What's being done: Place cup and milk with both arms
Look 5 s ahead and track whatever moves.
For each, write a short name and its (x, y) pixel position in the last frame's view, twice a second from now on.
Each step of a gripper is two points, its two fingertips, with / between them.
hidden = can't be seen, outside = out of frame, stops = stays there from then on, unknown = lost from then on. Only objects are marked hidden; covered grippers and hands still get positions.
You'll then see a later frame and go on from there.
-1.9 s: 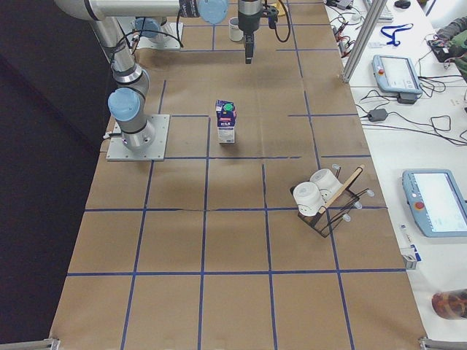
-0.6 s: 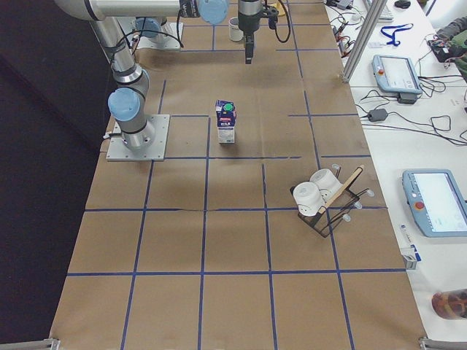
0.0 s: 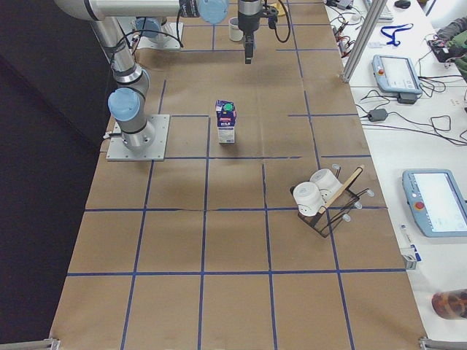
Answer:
white mug: (237, 30) (237, 30) (237, 30) (237, 30) (237, 30) (238, 29) (240, 27) (243, 27) (261, 39) (280, 51) (288, 60)
robot's left gripper: outside/(241, 1) outside/(239, 2) (233, 3)/(232, 12) (237, 10)/(237, 19) (239, 13)/(238, 22) (237, 17)/(236, 24) (235, 22)/(235, 24) (242, 19)/(242, 19) (261, 26)/(261, 26) (279, 44)/(280, 45) (287, 55)/(287, 55)

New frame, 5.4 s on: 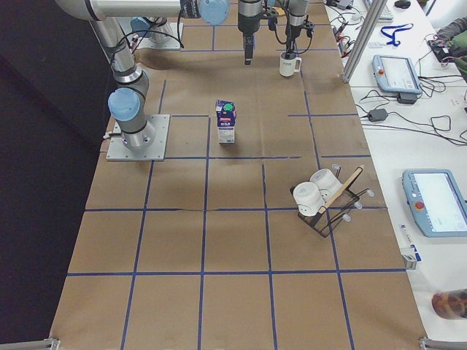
blue and white milk carton: (226, 122) (226, 122) (226, 122) (226, 122) (226, 122) (226, 122) (226, 122) (226, 122) (227, 121) (228, 121) (239, 111)
robot's left gripper: (286, 57)/(286, 58) (285, 58)/(286, 58) (285, 56)/(286, 59) (284, 34)/(285, 44) outside/(264, 6) outside stops
robot's right gripper: (247, 50)/(247, 65) (245, 54)/(246, 68) (245, 61)/(247, 76) (239, 72)/(241, 88) (238, 84)/(239, 99) (233, 94)/(234, 109) (225, 102)/(225, 118) (222, 108)/(222, 123) (227, 110)/(226, 122) (228, 108)/(228, 119) (235, 104)/(235, 112)

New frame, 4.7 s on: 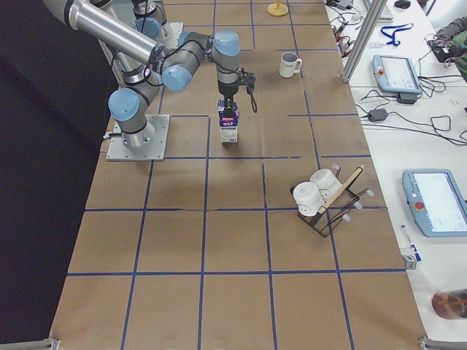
blue and white milk carton: (228, 121) (247, 105) (265, 88) (279, 77) (290, 70) stops
robot's right gripper: (229, 108)/(229, 117) (240, 98)/(240, 106) (260, 77)/(261, 86) (286, 57)/(288, 65) (294, 56)/(296, 63) (295, 59)/(297, 66) (295, 55)/(297, 65) (293, 43)/(296, 55) (281, 37)/(284, 50) (259, 46)/(260, 60) (246, 56)/(246, 70)

